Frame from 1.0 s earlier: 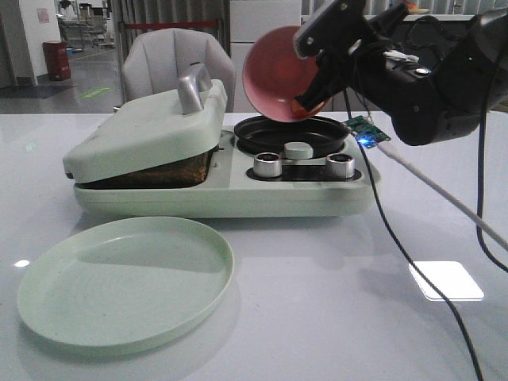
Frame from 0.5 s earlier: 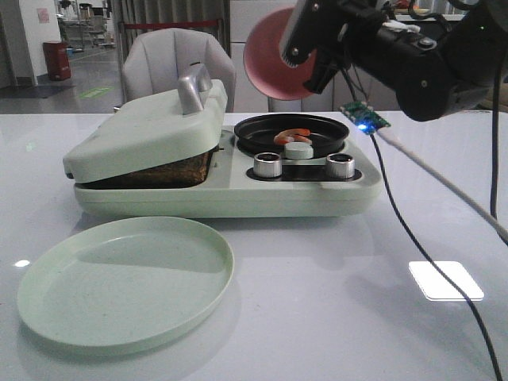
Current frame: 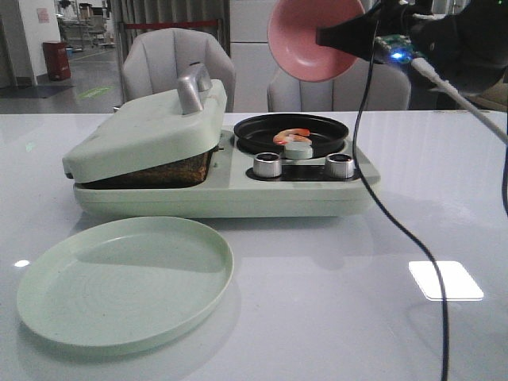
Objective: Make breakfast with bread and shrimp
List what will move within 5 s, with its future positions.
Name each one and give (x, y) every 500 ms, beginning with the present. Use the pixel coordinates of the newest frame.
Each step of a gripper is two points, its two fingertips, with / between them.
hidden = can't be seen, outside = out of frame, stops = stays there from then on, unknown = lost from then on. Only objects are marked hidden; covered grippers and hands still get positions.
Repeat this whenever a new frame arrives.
pink bowl: (316, 35) (400, 2) (461, 84) (459, 185) (455, 194) stops
robot's right gripper: (352, 22)/(365, 22) outside outside outside (497, 176)/outside outside outside outside stops

